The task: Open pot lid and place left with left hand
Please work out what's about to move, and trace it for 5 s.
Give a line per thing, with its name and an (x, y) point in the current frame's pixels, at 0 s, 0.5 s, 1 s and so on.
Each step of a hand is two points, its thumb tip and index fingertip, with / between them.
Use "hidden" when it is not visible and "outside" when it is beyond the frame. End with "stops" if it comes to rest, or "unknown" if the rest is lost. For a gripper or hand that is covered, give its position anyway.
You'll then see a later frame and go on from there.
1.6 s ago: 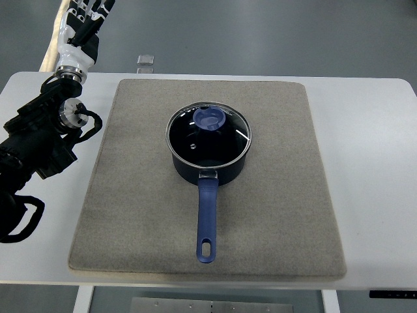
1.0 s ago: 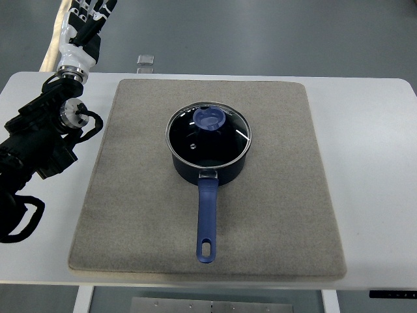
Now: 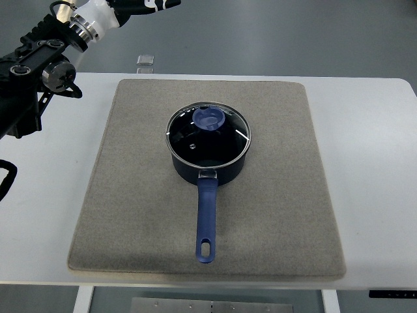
left robot hand: (179, 2)/(166, 0) (192, 34)/(205, 8) (205, 67)/(243, 16) (197, 95)/(247, 59) (184, 123)/(243, 109) (184, 125)/(242, 116) (181, 124)/(238, 118) (179, 123)/(236, 117) (180, 125)/(237, 118) (182, 125)/(234, 120) (187, 126)/(228, 122)

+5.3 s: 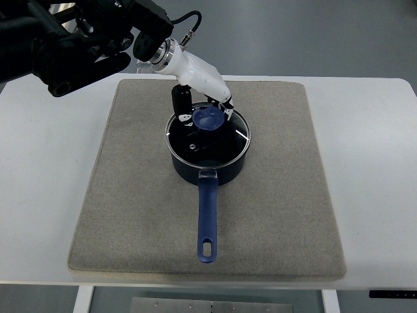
glass lid with blue knob: (208, 134) (209, 132) (210, 131) (215, 125) (215, 102) (180, 87) (141, 96) (125, 117) (123, 132) (128, 120) (127, 131)
left robot hand: (189, 126)/(227, 122) (192, 124)/(227, 119) (194, 122)/(230, 117) (200, 118)/(236, 112) (205, 96)/(231, 88) (169, 83)/(193, 71) (131, 93)/(152, 80) (115, 115)/(135, 102) (113, 129)/(133, 117) (119, 118)/(138, 104) (118, 129)/(138, 116)

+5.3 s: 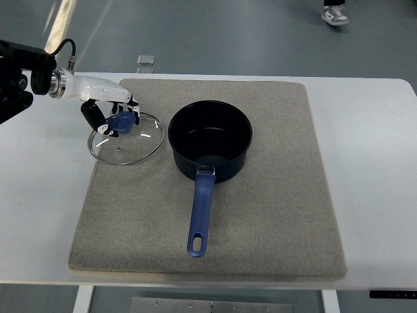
glass lid with blue knob: (126, 138) (126, 139) (131, 142) (132, 141) (135, 141) stops
left robot hand: (117, 136)/(137, 124) (118, 137)/(138, 125) (122, 140)/(143, 128) (124, 138)/(145, 126) (125, 137)/(153, 119) (138, 112)/(166, 85) (150, 50)/(150, 25) (118, 10)/(103, 1) (69, 1)/(66, 1) (45, 2)/(53, 4) (39, 6)/(44, 4)

